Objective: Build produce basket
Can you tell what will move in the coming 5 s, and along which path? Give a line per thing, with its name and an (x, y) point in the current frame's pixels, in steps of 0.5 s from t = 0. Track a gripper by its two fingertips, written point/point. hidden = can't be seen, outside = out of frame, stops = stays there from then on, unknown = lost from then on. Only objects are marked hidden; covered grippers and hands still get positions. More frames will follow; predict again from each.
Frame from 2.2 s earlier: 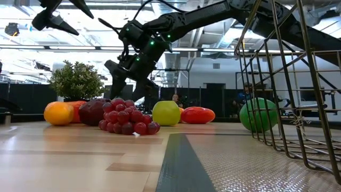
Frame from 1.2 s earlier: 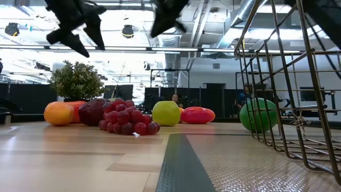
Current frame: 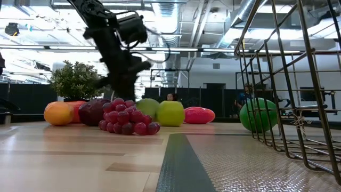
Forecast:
green pear: (148, 111) (163, 111) (153, 111) (143, 111) (155, 111) (155, 111) (154, 111) (144, 111) (139, 111) (134, 111) (137, 111)
yellow-green apple: (170, 114) (185, 114) (185, 114) (185, 114) (185, 114) (186, 114) (187, 114) (187, 114) (188, 114) stops
robot's left gripper: (138, 103)/(138, 103) (163, 77)/(163, 77) (113, 24)/(117, 20) (98, 22)/(110, 11) (99, 24)/(111, 12) (99, 24)/(111, 13) (98, 25)/(109, 14) (98, 25)/(109, 14) (98, 52)/(109, 46) (107, 92)/(112, 91) (124, 108)/(124, 108)
robot's right gripper: outside (200, 6)/(204, 9) (161, 38)/(177, 46) (147, 69)/(163, 75) (142, 97)/(161, 101) (146, 105)/(165, 108) (148, 108)/(165, 110) (144, 118)/(160, 119) (141, 107)/(157, 110) (145, 111)/(158, 112) (147, 97)/(159, 101)

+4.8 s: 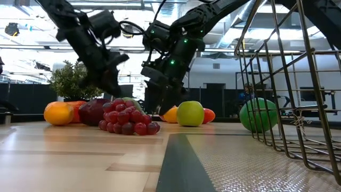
green pear: (131, 111) (147, 111) (158, 111) (162, 112) (170, 112) (173, 107) (194, 23) (245, 29) (295, 35) (322, 44) (313, 58)
yellow-green apple: (190, 114) (190, 114) (190, 114) (192, 114) (196, 114) (203, 114) stops
robot's left gripper: (120, 99)/(120, 99) (135, 108)/(135, 108) (136, 108)/(137, 108) (136, 108)/(136, 108) (136, 108)/(136, 108) (138, 97)/(138, 97) (134, 50)/(134, 50) (129, 33)/(129, 32) (127, 34)/(127, 34) stops
robot's right gripper: (148, 112)/(160, 114) (148, 94)/(156, 97) (151, 95)/(160, 97) (156, 112)/(167, 113) (160, 117)/(172, 116) (162, 105)/(171, 106) (183, 12)/(189, 28) outside outside outside/(292, 61) outside/(291, 74)

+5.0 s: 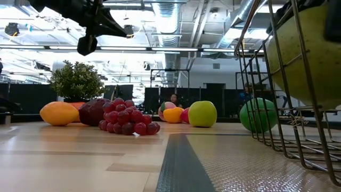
green pear: (313, 58) (328, 64) (340, 98) stops
yellow-green apple: (202, 114) (202, 114) (202, 114) (202, 114) (202, 114) (201, 113) (199, 113) (202, 92) (232, 21) (290, 3) (308, 79)
robot's left gripper: (127, 35)/(127, 35) (124, 39)/(125, 38) (123, 44)/(127, 34) (125, 39)/(130, 26) (126, 37)/(130, 24) (126, 37)/(130, 25) (126, 38)/(130, 26) stops
robot's right gripper: outside/(291, 74) outside/(302, 83) outside/(311, 77) outside/(238, 3) (202, 51)/(213, 57) (193, 105)/(204, 104) (191, 113)/(202, 113) (193, 103)/(202, 104) (218, 3)/(224, 27) outside (313, 87)/(292, 83)

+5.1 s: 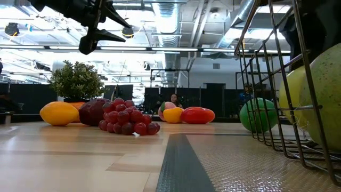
yellow-green apple: (310, 98) (302, 103) (299, 108) stops
dark green lime: (259, 115) (259, 115) (259, 115) (259, 115) (259, 115) (259, 115) (257, 115) (249, 115) (241, 115) (234, 106) hidden
robot's right gripper: (315, 95)/(292, 88) (312, 98)/(287, 89) (317, 89)/(284, 84) outside/(260, 11) (230, 36)/(246, 46) (240, 72)/(268, 78) (242, 86)/(276, 91) (231, 112)/(265, 115) (228, 112)/(255, 114) (218, 84)/(241, 90) outside/(251, 8)

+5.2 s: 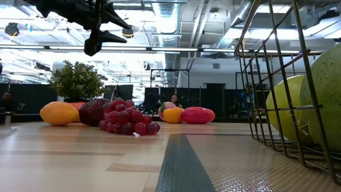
robot's left gripper: (127, 41)/(130, 29) (127, 41)/(131, 30) (127, 42)/(131, 31) (127, 43)/(131, 32) (127, 43)/(131, 32) (127, 39)/(130, 28) (120, 25)/(121, 12) (114, 31)/(116, 19) (112, 41)/(115, 28) (110, 47)/(114, 31) (109, 48)/(114, 31)
robot's right gripper: outside outside outside outside outside outside (199, 31)/(216, 45) (190, 62)/(201, 67) (161, 76)/(175, 79) (157, 87)/(175, 93) (158, 87)/(176, 93)

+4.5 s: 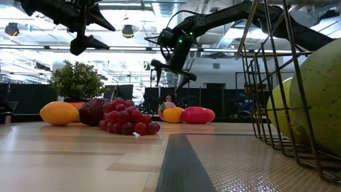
red mango: (198, 115) (198, 115) (198, 115) (198, 115) (199, 115) (208, 115) (212, 115) (208, 116) (217, 116) (225, 116) (230, 116)
yellow-orange oblong fruit: (174, 115) (174, 115) (174, 115) (174, 115) (175, 115) (181, 115) (183, 115) (181, 115) (176, 115) (171, 115) (168, 115)
pink peach: (168, 111) (168, 111) (168, 111) (168, 111) (170, 111) (182, 111) (189, 111) (189, 112) (193, 112) (198, 112) (201, 113)
robot's left gripper: (110, 47)/(114, 31) (109, 48)/(114, 31) (127, 52)/(132, 37) (161, 79)/(170, 73) (164, 101)/(174, 99) (180, 103)/(188, 94) (184, 82)/(190, 76) (174, 98)/(180, 93) (187, 105)/(190, 102) (184, 106)/(187, 102) (183, 107)/(185, 101)
robot's right gripper: (157, 87)/(175, 93) (158, 87)/(176, 93) (155, 32)/(170, 49) outside outside outside outside/(220, 6) outside/(221, 5) outside/(221, 0) outside outside

